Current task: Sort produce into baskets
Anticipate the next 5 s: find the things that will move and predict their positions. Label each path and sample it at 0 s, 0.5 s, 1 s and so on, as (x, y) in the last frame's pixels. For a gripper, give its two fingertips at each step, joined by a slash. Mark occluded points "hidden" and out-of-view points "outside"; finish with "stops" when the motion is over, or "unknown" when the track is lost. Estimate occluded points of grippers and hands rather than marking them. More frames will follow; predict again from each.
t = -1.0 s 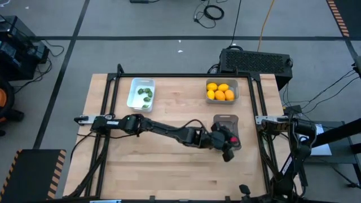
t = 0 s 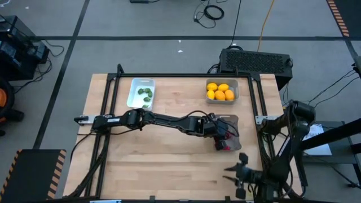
robot's left gripper: (224, 129)/(226, 134) (217, 124)/(219, 132) (181, 99)/(182, 105) (167, 97)/(169, 102) (155, 104)/(157, 107) (143, 104)/(145, 107) stops
robot's right gripper: (223, 178)/(224, 172) (226, 157)/(227, 151) (222, 134)/(224, 129) (224, 130)/(224, 125) (221, 132)/(221, 128) (227, 125)/(227, 122) (226, 125)/(226, 125) (228, 134)/(228, 134) (229, 137)/(229, 137) (231, 144)/(231, 144) (230, 142)/(230, 142)

